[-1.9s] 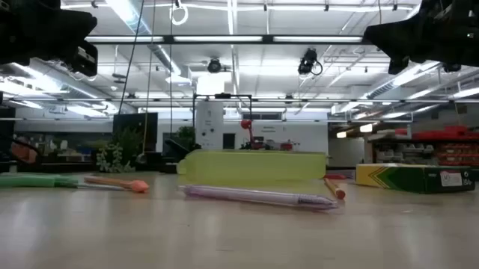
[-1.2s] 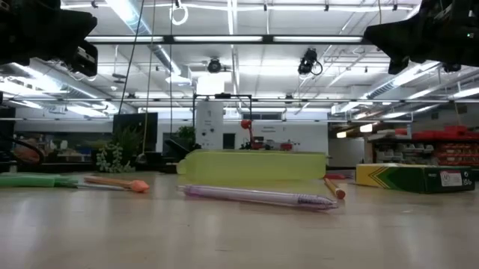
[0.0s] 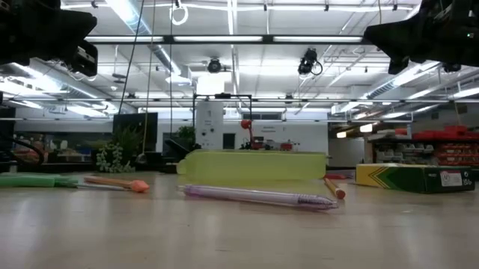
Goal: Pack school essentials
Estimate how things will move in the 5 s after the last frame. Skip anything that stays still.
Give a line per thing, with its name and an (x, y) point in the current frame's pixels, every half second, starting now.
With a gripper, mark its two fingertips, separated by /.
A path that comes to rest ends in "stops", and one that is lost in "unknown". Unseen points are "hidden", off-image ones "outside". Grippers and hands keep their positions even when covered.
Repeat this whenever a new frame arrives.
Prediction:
robot's left gripper: (96, 22)/(92, 18) (96, 21)/(93, 19) (94, 49)/(91, 46) (85, 116)/(81, 114) (106, 137)/(101, 134) (129, 139)/(119, 138) (151, 152)/(133, 151) (168, 165)/(150, 164) (162, 180)/(140, 182) (153, 178)/(134, 178) (157, 185)/(138, 189)

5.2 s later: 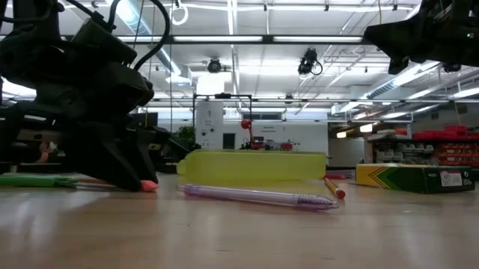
pencil with orange eraser cap: (117, 183) (118, 183) (120, 177) (130, 168) (172, 144) (204, 126) (239, 127) (255, 145) (253, 150) hidden hidden
robot's left gripper: (156, 188)/(141, 190) (149, 194)/(146, 195) (161, 185)/(158, 185) (178, 167)/(174, 167) (228, 141)/(226, 140) (258, 118)/(258, 116) (292, 127)/(293, 126) (301, 144)/(303, 143) (286, 158)/(288, 157) (289, 157)/(291, 156) (282, 160)/(285, 160)

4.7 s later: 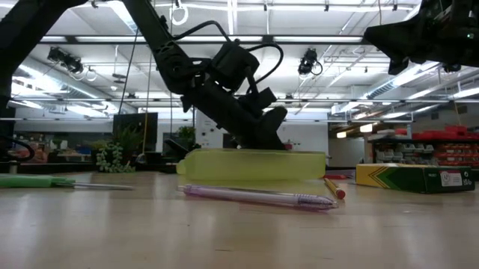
robot's left gripper: (287, 159)/(289, 159) (282, 161)/(285, 160) (281, 161)/(286, 160) (283, 162)/(289, 161) (304, 143)/(310, 143) (305, 119)/(314, 118) (320, 112)/(328, 109) (360, 110)/(371, 107) (364, 153)/(379, 151) (342, 171)/(369, 169) (327, 181)/(349, 181)

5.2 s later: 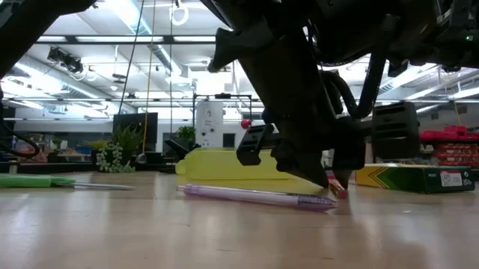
orange pencil with small red eraser: (337, 188) (330, 187) (333, 187) (333, 188) (327, 188) stops
green and yellow crayon box: (415, 178) (436, 179) stops
robot's left gripper: (326, 188)/(344, 189) (337, 202)/(342, 202) (343, 192)/(345, 192) (347, 180)/(348, 180) (340, 151)/(345, 151) (338, 161)/(360, 163) (355, 163)/(376, 168) (355, 168)/(369, 174) (331, 129)/(339, 132) (347, 134)/(349, 134) (328, 140)/(329, 140)

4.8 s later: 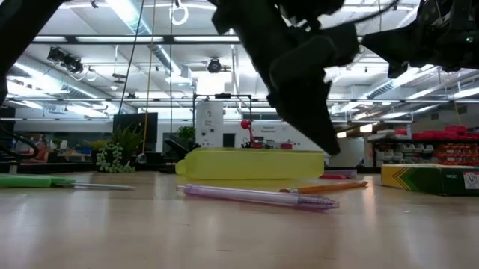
orange pencil with small red eraser: (324, 188) (324, 188) (324, 188) (324, 188) (324, 188) (327, 188) (321, 175) (316, 142) (286, 125) hidden hidden
robot's left gripper: (335, 152)/(336, 152) (323, 137)/(324, 137) (325, 139)/(338, 135) (331, 166)/(355, 165) (329, 191)/(355, 196) (332, 216)/(339, 218) (333, 194)/(334, 194) (327, 140)/(328, 140) (295, 124)/(297, 125) (270, 141)/(271, 142) (257, 149)/(259, 150)

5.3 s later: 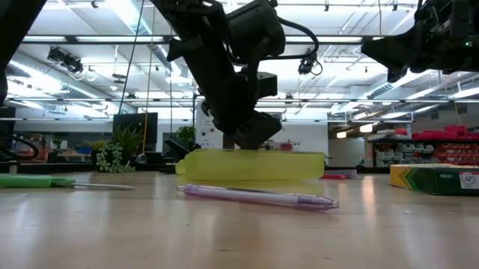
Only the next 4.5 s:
robot's left gripper: (252, 150)/(257, 154) (261, 129)/(265, 134) (244, 112)/(245, 112) (139, 127)/(134, 129) (87, 138)/(83, 139) (66, 133)/(60, 134) (4, 132)/outside outside outside (32, 162)/(18, 161)

